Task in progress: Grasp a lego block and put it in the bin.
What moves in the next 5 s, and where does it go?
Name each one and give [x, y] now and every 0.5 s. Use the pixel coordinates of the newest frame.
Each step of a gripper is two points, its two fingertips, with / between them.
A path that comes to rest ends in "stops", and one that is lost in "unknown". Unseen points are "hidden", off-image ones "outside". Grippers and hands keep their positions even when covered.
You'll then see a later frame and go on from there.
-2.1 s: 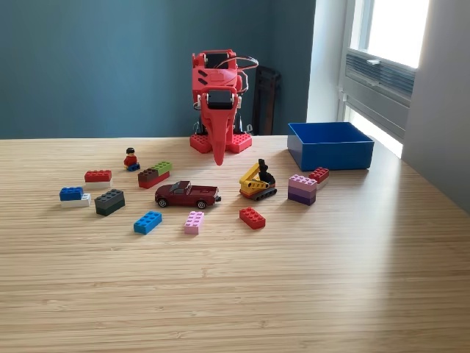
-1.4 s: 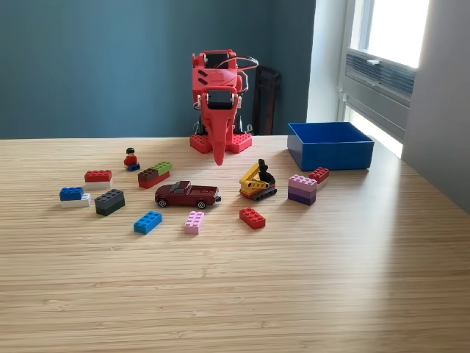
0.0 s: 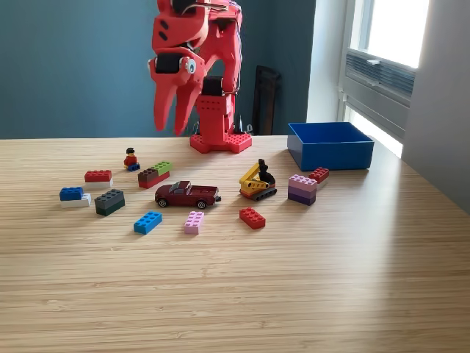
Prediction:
blue and white lego block: [75, 197] [75, 197] [75, 197] [75, 197] [75, 197] [75, 197] [75, 197] [76, 194] [126, 169] [176, 143] [243, 122]
gripper: [179, 138]/[166, 135] [129, 145]/[111, 148] [101, 159]/[88, 166] [90, 174]/[78, 185] [90, 189]/[82, 201] [76, 191]/[66, 203] [76, 191]/[67, 202] [74, 200]/[71, 204] [86, 199]/[84, 202] [135, 156]/[134, 159] [246, 128]/[250, 131]

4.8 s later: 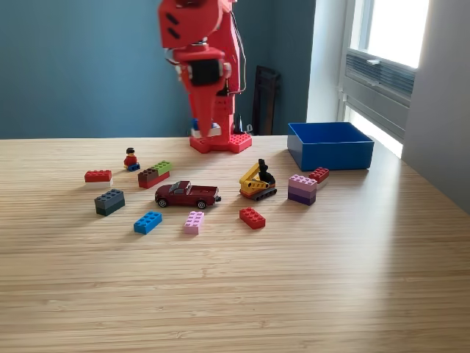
blue and white lego block: [206, 128] [300, 113] [325, 118] hidden hidden hidden hidden hidden hidden hidden hidden
gripper: [199, 135]/[201, 137] [296, 120]/[301, 121] [319, 124]/[324, 126] [325, 127]/[352, 135] [311, 138]/[316, 140] [271, 149]/[275, 152] [221, 154]/[226, 160] [220, 154]/[221, 159] [185, 150]/[178, 158] [157, 145]/[126, 170] [159, 138]/[168, 159]

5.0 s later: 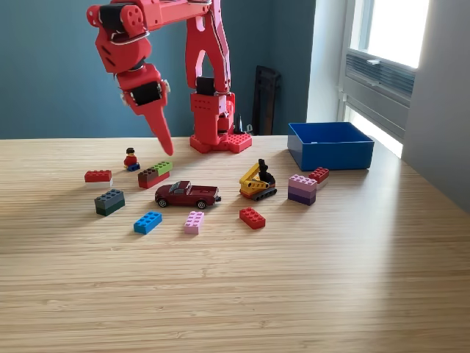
green, brown and red lego block: [155, 175] [155, 175] [155, 175] [155, 175] [155, 175] [156, 175] [175, 171] [213, 135] [250, 138] [287, 142] [317, 144]
gripper: [159, 138]/[168, 159] [170, 150]/[197, 160] [154, 161]/[184, 170] [146, 164]/[174, 175] [156, 174]/[180, 185] [156, 182]/[159, 184] [174, 176]/[176, 179] [209, 141]/[211, 144] [296, 129]/[302, 132] [324, 113]/[330, 115] [325, 113]/[357, 120]

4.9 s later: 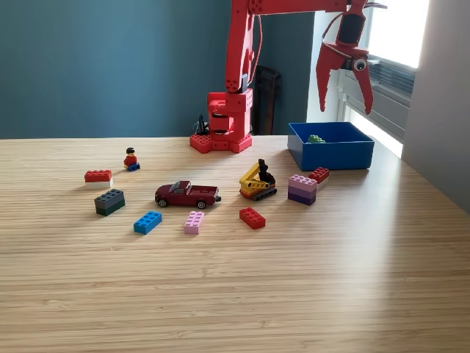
gripper: [325, 113]/[357, 120] [320, 119]/[338, 124] [284, 127]/[298, 132] [267, 130]/[281, 136] [267, 130]/[281, 136] [267, 130]/[282, 136] [233, 137]/[241, 143] [197, 153]/[186, 162] [185, 180]/[145, 183] [198, 176]/[153, 176] [204, 215]/[161, 218]

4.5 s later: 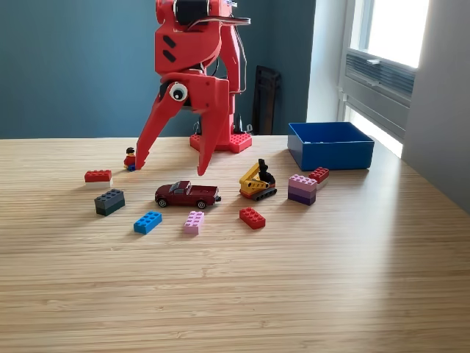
pink lego brick: [194, 223] [194, 223] [194, 223] [196, 223] [203, 223] [206, 222] [219, 223] [277, 190] [340, 148] [360, 132] [342, 127]
gripper: [198, 176]/[153, 176] [204, 215]/[161, 218] [212, 225]/[173, 229] [212, 226]/[186, 229] [212, 225]/[203, 226] [212, 226]/[203, 227] [215, 227]/[207, 228] [264, 194]/[259, 196] [346, 157]/[350, 159] [361, 128]/[368, 130] [339, 130]/[346, 132]

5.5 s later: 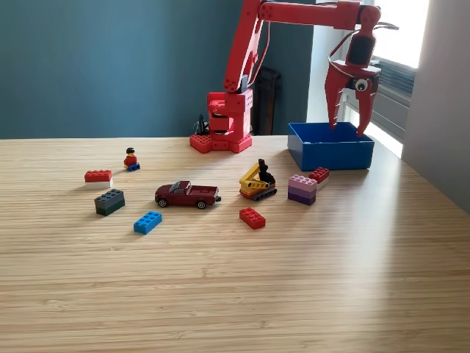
gripper: [335, 132]/[352, 138] [327, 138]/[330, 140] [307, 143]/[309, 145] [307, 143]/[309, 145] [307, 143]/[309, 145] [301, 145]/[303, 146] [260, 148]/[258, 150] [169, 159]/[163, 161] [163, 147]/[160, 151] [166, 133]/[177, 139] [154, 140]/[171, 147]

